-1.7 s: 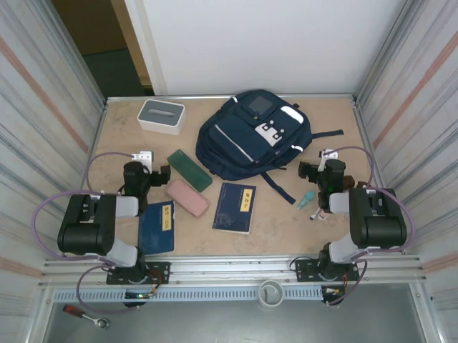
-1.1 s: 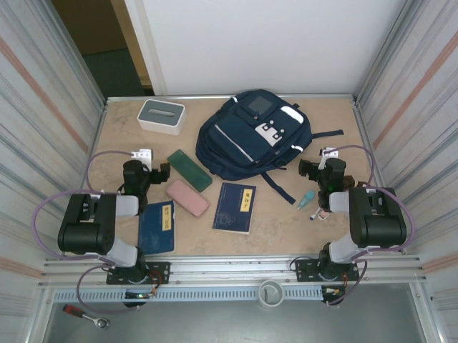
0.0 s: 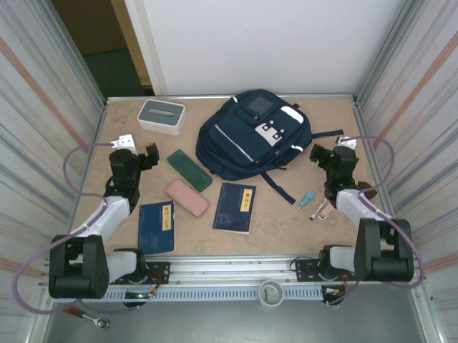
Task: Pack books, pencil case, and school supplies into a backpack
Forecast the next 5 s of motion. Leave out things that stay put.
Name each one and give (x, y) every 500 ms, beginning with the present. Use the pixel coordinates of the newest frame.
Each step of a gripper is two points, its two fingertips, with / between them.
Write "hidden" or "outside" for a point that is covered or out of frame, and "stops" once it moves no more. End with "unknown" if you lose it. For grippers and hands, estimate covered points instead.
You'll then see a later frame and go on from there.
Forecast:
navy backpack: (253, 135) (255, 134) (257, 134) (258, 130) (257, 127) (252, 123) (245, 123) (240, 121) (240, 121) (242, 122) (248, 123)
left gripper: (155, 144)/(157, 157) (193, 151)/(193, 162) (231, 159)/(230, 166) (226, 149)/(225, 154) (220, 139)/(220, 143) (212, 131)/(211, 137) (216, 149)/(212, 161) (255, 167)/(252, 179) (239, 143)/(251, 152) (235, 146)/(246, 153) (228, 152)/(231, 156)
right gripper: (314, 145)/(311, 158) (304, 144)/(303, 153) (294, 143)/(295, 148) (293, 146)/(296, 155) (283, 148)/(290, 162) (276, 144)/(279, 151) (263, 135)/(266, 142) (258, 129)/(260, 136) (258, 129)/(260, 136) (261, 133)/(263, 140) (274, 139)/(276, 144)

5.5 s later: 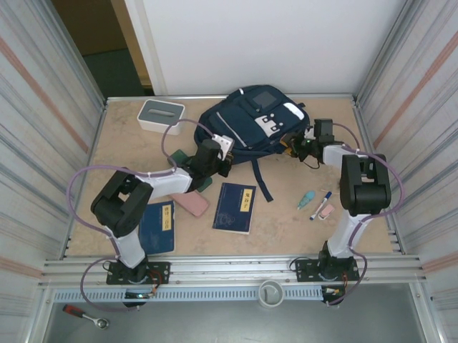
navy backpack: (252, 125) (256, 128) (258, 129) (262, 131) (264, 131) (266, 132) stops
left gripper: (231, 154)/(232, 158) (241, 161)/(240, 165) (235, 165)/(235, 168) (227, 164)/(226, 166) (222, 158)/(221, 161) (217, 153)/(216, 156) (225, 153)/(222, 160) (231, 155)/(227, 164) (230, 156)/(227, 165) (228, 155)/(225, 162) (222, 152)/(220, 155)
right gripper: (281, 141)/(283, 150) (268, 152)/(279, 170) (266, 156)/(268, 161) (263, 150)/(263, 157) (261, 155)/(262, 161) (259, 160)/(261, 166) (258, 161)/(260, 166) (258, 161)/(260, 166) (257, 161)/(259, 166) (259, 162)/(261, 167) (263, 162)/(266, 167)

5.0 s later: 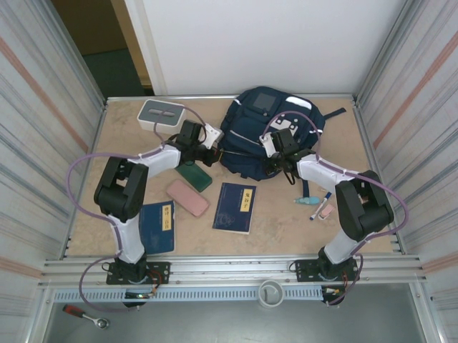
navy backpack: (270, 132) (273, 138) (273, 140) (272, 140) (268, 137) (266, 140) (262, 139) stops
left gripper: (222, 152)/(220, 155) (232, 156)/(230, 161) (227, 152)/(226, 157) (224, 149)/(223, 154) (230, 149)/(228, 154) (236, 155)/(234, 161) (220, 145)/(219, 150) (211, 139)/(211, 147) (237, 152)/(233, 161) (250, 157)/(245, 165) (243, 151)/(240, 159)
right gripper: (263, 162)/(266, 167) (243, 158)/(245, 163) (245, 160)/(247, 165) (248, 160)/(250, 165) (256, 156)/(258, 161) (244, 163)/(246, 168) (244, 162)/(246, 167) (261, 149)/(262, 157) (282, 147)/(283, 155) (291, 150)/(292, 157) (293, 148)/(294, 155)

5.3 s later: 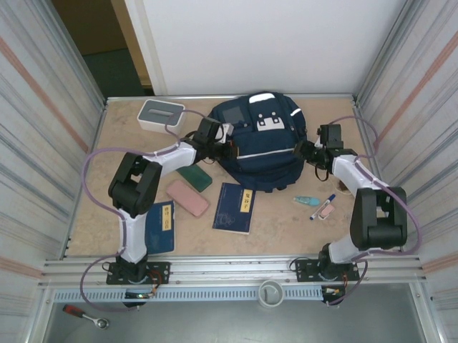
navy backpack: (260, 140) (260, 140) (259, 140) (258, 140) (256, 138) (254, 137) (252, 136) stops
navy book with yellow label: (235, 208) (235, 208) (235, 208) (235, 208) (235, 208) (235, 208) (234, 208) (233, 208) (233, 209) (230, 210) (225, 211)
left gripper: (238, 148)/(237, 155) (239, 146)/(238, 151) (239, 146)/(238, 151) (250, 148)/(246, 155) (259, 158)/(253, 165) (263, 161)/(256, 167) (255, 136)/(259, 148) (253, 118)/(258, 131) (253, 124)/(258, 134) (254, 133)/(256, 139) (252, 138)/(253, 143)
right gripper: (294, 146)/(295, 154) (288, 144)/(288, 148) (289, 145)/(289, 149) (289, 133)/(290, 137) (287, 127)/(289, 130) (285, 124)/(287, 127) (283, 122)/(286, 126) (293, 126)/(303, 139) (285, 164)/(287, 173) (259, 189)/(259, 199) (242, 197)/(242, 207)

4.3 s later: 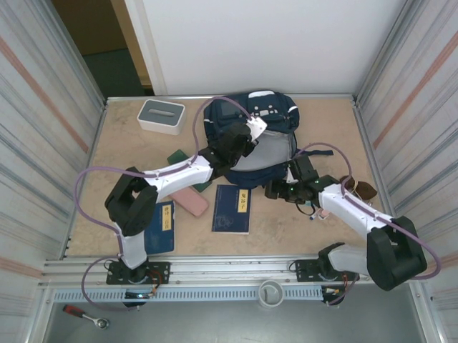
navy book with yellow label: (232, 209) (227, 210) (230, 209) (245, 208) (247, 211) (245, 211) (243, 196) (244, 172) (253, 150) (278, 137) (303, 143)
left gripper: (255, 131)/(258, 138) (253, 136)/(255, 142) (252, 142)/(252, 147) (245, 159)/(242, 166) (237, 196)/(233, 207) (235, 211)/(234, 219) (235, 197)/(233, 203) (236, 174)/(235, 178) (239, 154)/(237, 159) (243, 142)/(239, 150) (246, 151)/(240, 157)
right gripper: (266, 186)/(266, 196) (249, 194)/(249, 204) (243, 198)/(243, 207) (256, 195)/(257, 202) (255, 201)/(256, 207) (254, 203)/(254, 209) (254, 191)/(254, 196) (254, 170)/(255, 174) (261, 152)/(262, 156) (278, 143)/(280, 146) (300, 149)/(302, 151)

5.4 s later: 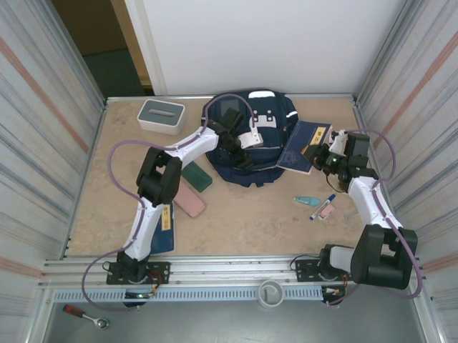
blue book with yellow label: (156, 228) (156, 228) (156, 228) (156, 228) (156, 228) (156, 228) (156, 228) (167, 229) (181, 230) (189, 231) (189, 231)
left gripper: (253, 163)/(247, 167) (251, 152)/(248, 154) (252, 136)/(249, 140) (252, 121)/(250, 125) (253, 112)/(250, 116) (246, 129)/(242, 138) (203, 175)/(201, 186) (204, 192)/(202, 202) (217, 199)/(214, 209) (213, 206)/(209, 217) (189, 212)/(184, 224)
right gripper: (301, 151)/(303, 154) (301, 159)/(303, 161) (283, 148)/(285, 152) (264, 138)/(266, 142) (253, 133)/(257, 141) (262, 151)/(264, 162) (227, 187)/(230, 199) (222, 193)/(224, 205) (226, 191)/(229, 204) (222, 197)/(226, 209) (209, 209)/(215, 221)

